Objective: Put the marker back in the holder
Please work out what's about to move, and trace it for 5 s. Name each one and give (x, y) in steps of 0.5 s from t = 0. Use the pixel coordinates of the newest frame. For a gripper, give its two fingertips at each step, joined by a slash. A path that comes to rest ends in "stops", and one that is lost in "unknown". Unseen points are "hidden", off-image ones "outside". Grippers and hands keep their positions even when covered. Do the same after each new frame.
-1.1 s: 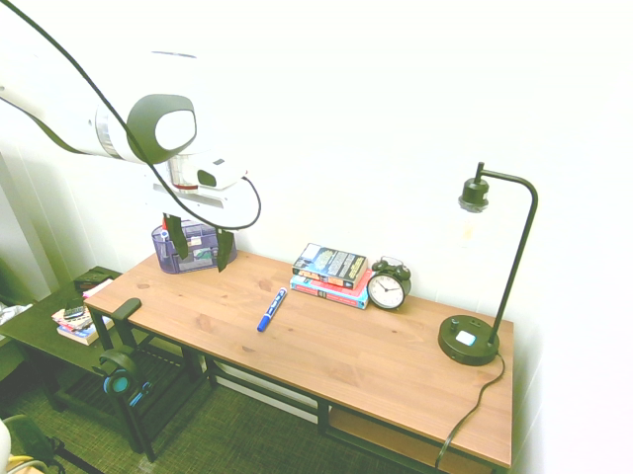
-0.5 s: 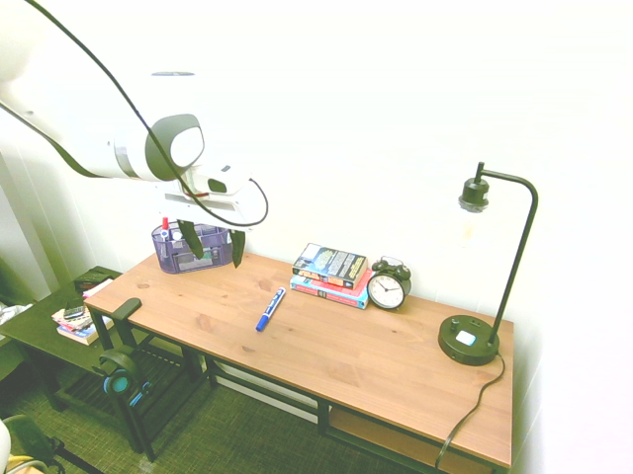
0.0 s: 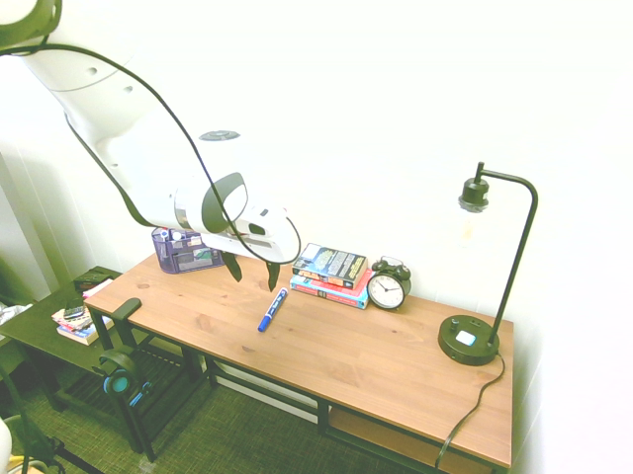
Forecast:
blue marker: (272, 309) (272, 309) (272, 309) (272, 309) (272, 309) (267, 304) (250, 278) (227, 244) (204, 210) (201, 207) (206, 214)
gripper: (273, 287)/(241, 279) (282, 307)/(252, 296) (279, 322)/(250, 311) (280, 326)/(252, 315) (275, 324)/(258, 317) (267, 322)/(260, 319) (236, 271)/(233, 269) (197, 201)/(196, 198) (184, 195)/(185, 193) (185, 205)/(186, 203) (190, 219)/(191, 216)

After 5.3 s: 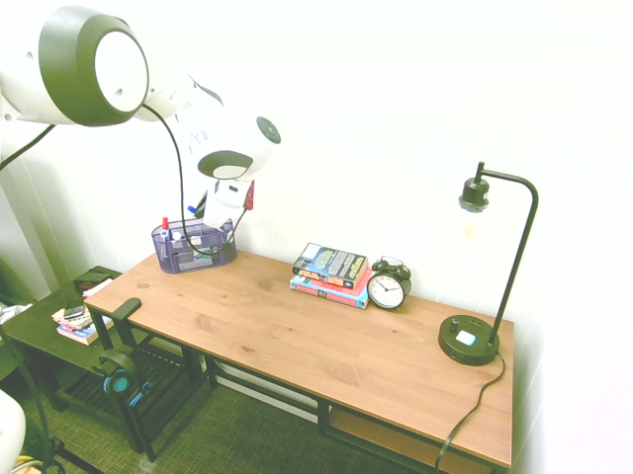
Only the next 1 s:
gripper: (201, 217)/(201, 215) (213, 216)/(213, 214) (215, 216)/(216, 209)

